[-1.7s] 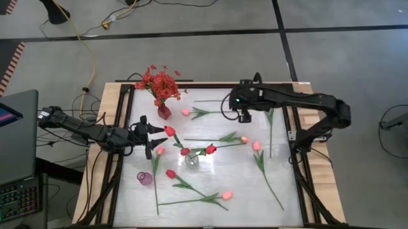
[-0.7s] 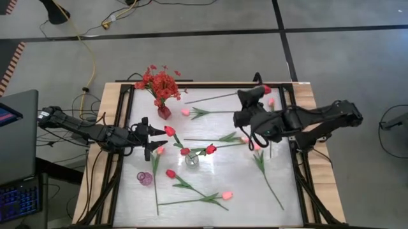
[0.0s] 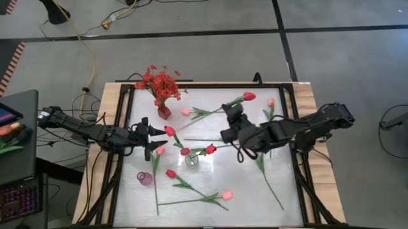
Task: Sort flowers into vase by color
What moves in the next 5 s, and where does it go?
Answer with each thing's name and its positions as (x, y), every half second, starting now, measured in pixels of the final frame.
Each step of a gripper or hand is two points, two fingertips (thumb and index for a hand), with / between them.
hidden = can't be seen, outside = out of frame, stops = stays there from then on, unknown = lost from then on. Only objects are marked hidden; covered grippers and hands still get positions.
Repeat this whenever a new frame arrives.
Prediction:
red tulip: (220, 109) (223, 103) (227, 96) (224, 97) (220, 100) (217, 102) (215, 101) (212, 101) (212, 101) (211, 100) (208, 80)
robot's left gripper: (167, 133)/(168, 141) (166, 132)/(168, 140) (164, 138)/(165, 145) (151, 118)/(152, 127) (180, 100)/(181, 109) (201, 103)/(200, 110) (206, 107)/(204, 114) (206, 107)/(205, 114) (206, 106)/(206, 110) (206, 108)/(206, 108) (203, 86)/(203, 86)
robot's right gripper: (223, 106)/(223, 105) (221, 107)/(220, 106) (228, 92)/(227, 91) (227, 92)/(226, 91) (219, 93)/(218, 93) (216, 102)/(215, 102) (214, 101)/(213, 101) (212, 98)/(212, 98) (212, 97)/(211, 96) (212, 97)/(210, 97) (214, 99)/(210, 95)

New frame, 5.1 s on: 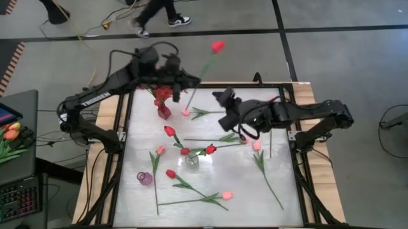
red tulip: (204, 73) (168, 77) (153, 141) (165, 141) (177, 151) (180, 150) (185, 150) (189, 150) (192, 151) (191, 149) (197, 150)
robot's left gripper: (199, 80)/(199, 80) (170, 92)/(170, 92) (168, 144)/(168, 144) (176, 146)/(176, 146) (182, 152)/(182, 152) (184, 150)/(184, 150) (186, 151)/(186, 151) (191, 151)/(191, 151) (192, 152)/(192, 152) (190, 151)/(190, 151) (191, 148)/(191, 152)
robot's right gripper: (218, 96)/(214, 90) (236, 93)/(236, 85) (237, 100)/(237, 96) (233, 101)/(233, 97) stops

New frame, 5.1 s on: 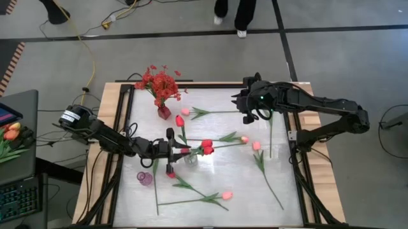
red tulip: (194, 190) (194, 190) (194, 190) (194, 190) (194, 190) (194, 190) (194, 190) (194, 189) (194, 190) (192, 182) (187, 172)
pink tulip: (200, 200) (200, 200) (200, 200) (200, 200) (200, 200) (200, 200) (200, 200) (200, 200) (200, 200) (198, 196) (195, 193)
hand on the left: outside outside outside outside outside (243, 23)/(240, 25) (245, 46)/(242, 48) (244, 48)/(241, 50) (259, 60)/(254, 61) (259, 52)/(255, 53) (263, 64)/(258, 67)
hand on the right: outside outside outside outside (314, 18)/(315, 21) (324, 23)/(326, 26) (311, 44)/(313, 50) (326, 59)/(328, 64) (322, 94)/(326, 97) (329, 103)/(333, 105) (331, 83)/(334, 85)
robot's left gripper: (191, 148)/(191, 153) (185, 148)/(184, 157) (167, 147)/(166, 155) (159, 143)/(158, 151) (157, 145)/(156, 153) (156, 145)/(154, 153) (156, 145)/(154, 154) (156, 145)/(154, 154) (156, 145)/(154, 154) (156, 145)/(154, 154) (150, 139)/(148, 148)
robot's right gripper: (232, 101)/(232, 96) (232, 101)/(232, 96) (231, 101)/(232, 97) (243, 128)/(244, 124) (232, 175)/(234, 171) (205, 189)/(206, 185) (196, 194)/(197, 190) (196, 194)/(198, 191) (200, 192)/(200, 191) (193, 182)/(193, 182) (188, 172)/(189, 172)

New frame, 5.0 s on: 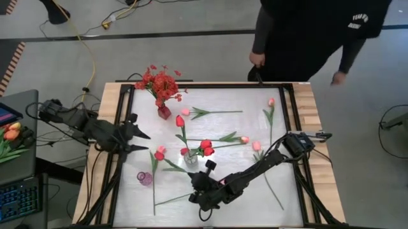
red tulip: (187, 172) (181, 167) (180, 160) (177, 160) (175, 161) (176, 159) stops
hand on the left: (263, 64)/(258, 67) (256, 66)/(252, 67) (281, 57)/(277, 59) outside outside outside outside outside outside outside outside
hand on the right: (331, 83)/(334, 85) (318, 47)/(319, 51) (324, 19)/(326, 23) (340, 27)/(343, 30) (358, 36)/(361, 40) (378, 39)/(381, 43) (390, 41)/(392, 45) outside outside outside outside
robot's left gripper: (150, 139)/(148, 148) (148, 136)/(146, 145) (148, 136)/(146, 145) (156, 148)/(153, 156) (160, 155)/(156, 162) (168, 156)/(164, 165) (165, 160)/(161, 169) (162, 147)/(163, 154) (168, 146)/(171, 152) (172, 152)/(176, 156) (173, 155)/(178, 160)
robot's right gripper: (188, 172)/(189, 172) (183, 167)/(183, 167) (184, 160)/(184, 160) (180, 160)/(180, 160) (177, 161)/(177, 161) (175, 159)/(175, 159) (176, 167)/(176, 167) (182, 183)/(182, 183) (206, 191)/(206, 190) (228, 179)/(228, 178) (237, 172)/(237, 172)

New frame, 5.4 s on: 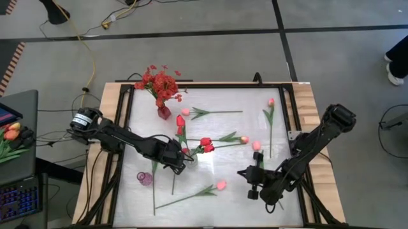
red tulip: (177, 157) (177, 157) (177, 157) (175, 156) (173, 142) (170, 128) (170, 126) (173, 136) (176, 146) (181, 156) (186, 158)
robot's left gripper: (174, 157)/(178, 162) (174, 158)/(179, 163) (175, 159)/(179, 163) (174, 158)/(174, 158) (175, 143)/(175, 143) (168, 130)/(168, 130) (169, 130)/(169, 130) (170, 141)/(170, 141) (175, 155)/(175, 155) (181, 163)/(181, 163) (188, 162)/(188, 162)

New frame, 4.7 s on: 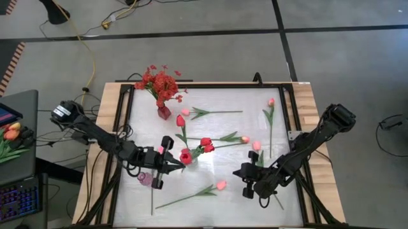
red tulip: (185, 161) (187, 155) (184, 146) (187, 146) (188, 147) (191, 149) (191, 150) (194, 155) (196, 157) stops
robot's left gripper: (185, 166)/(185, 166) (189, 154)/(189, 154) (186, 148)/(186, 148) (190, 147)/(190, 147) (191, 148)/(191, 148) (191, 149)/(191, 149) (191, 152)/(191, 152) (191, 154)/(191, 155) (188, 152)/(187, 159) (174, 152)/(173, 158) (172, 149)/(173, 155)
robot's right gripper: (233, 173)/(233, 172) (234, 175)/(234, 174) (233, 174)/(234, 174) (233, 174)/(233, 173) (233, 174)/(233, 173) (233, 174)/(233, 173) (233, 173)/(233, 173) (233, 173)/(233, 173) (232, 172)/(232, 171) (224, 158)/(224, 156) (215, 150)/(216, 143)

